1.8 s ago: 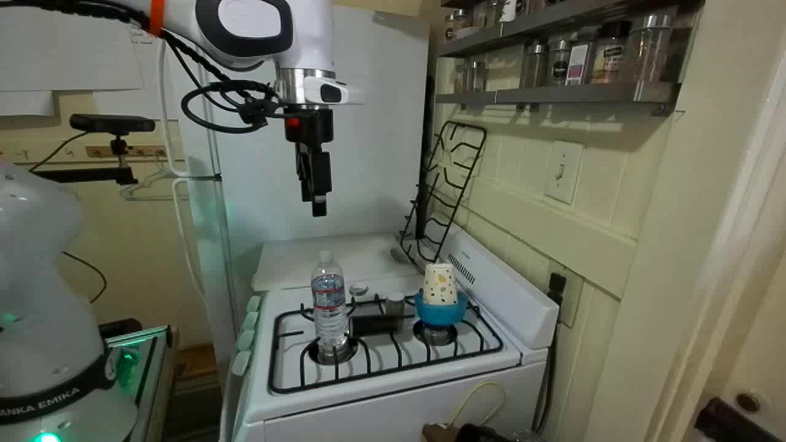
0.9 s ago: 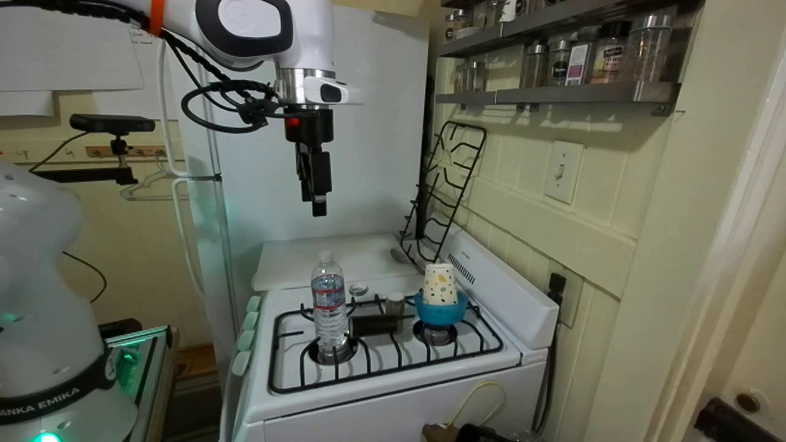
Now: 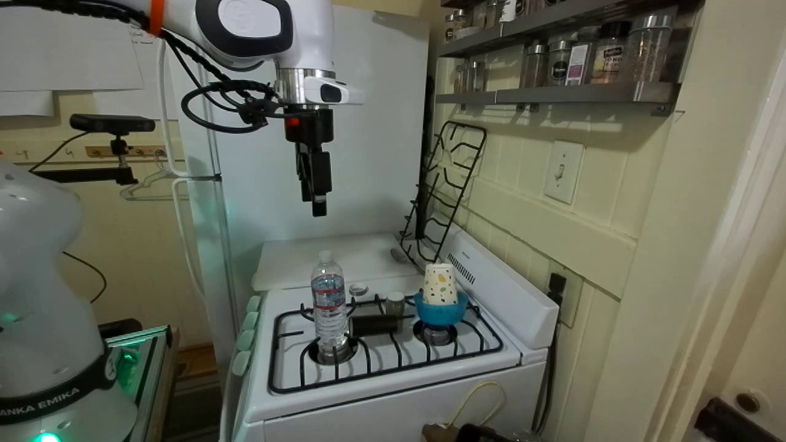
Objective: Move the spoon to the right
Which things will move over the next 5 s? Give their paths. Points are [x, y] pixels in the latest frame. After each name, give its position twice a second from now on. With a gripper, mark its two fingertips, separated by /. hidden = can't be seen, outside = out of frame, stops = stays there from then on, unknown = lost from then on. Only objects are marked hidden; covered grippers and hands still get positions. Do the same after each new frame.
gripper: [320, 216]/[309, 203] [327, 201]/[327, 187] [376, 200]/[379, 187] [382, 227]/[387, 215] [391, 235]/[397, 221] [398, 255]/[405, 237] [407, 262]/[413, 245] [396, 268]/[400, 254] [400, 261]/[404, 249] stops

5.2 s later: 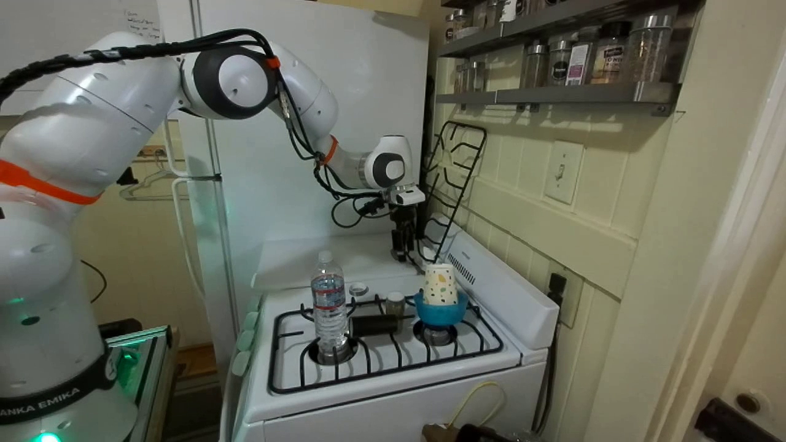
metal spoon: [409, 262] [409, 262] [409, 262] [411, 260] [400, 254] [392, 243] [384, 232] [376, 222] [375, 222] [373, 231] [371, 248]
gripper: [404, 261]/[411, 251] [406, 266]/[412, 257] [409, 265]/[411, 261] [410, 263]/[411, 262] [398, 257]/[399, 256] [386, 258]/[387, 257] [377, 240]/[378, 238] [370, 224]/[370, 221] [370, 226]/[370, 223] [368, 231]/[369, 229] [370, 252]/[370, 250]

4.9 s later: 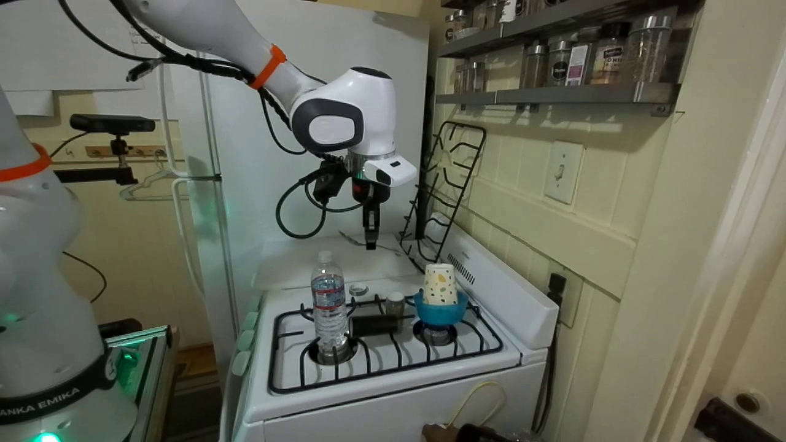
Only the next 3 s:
metal spoon: [372, 246] [367, 265] [373, 277] [376, 282] [380, 291] [388, 300] [391, 296]
gripper: [371, 250]/[370, 248] [365, 269]/[365, 268] [372, 280]/[371, 279] [375, 286]/[373, 284] [380, 293]/[379, 292] [385, 298]/[379, 293] [385, 280]/[375, 264]

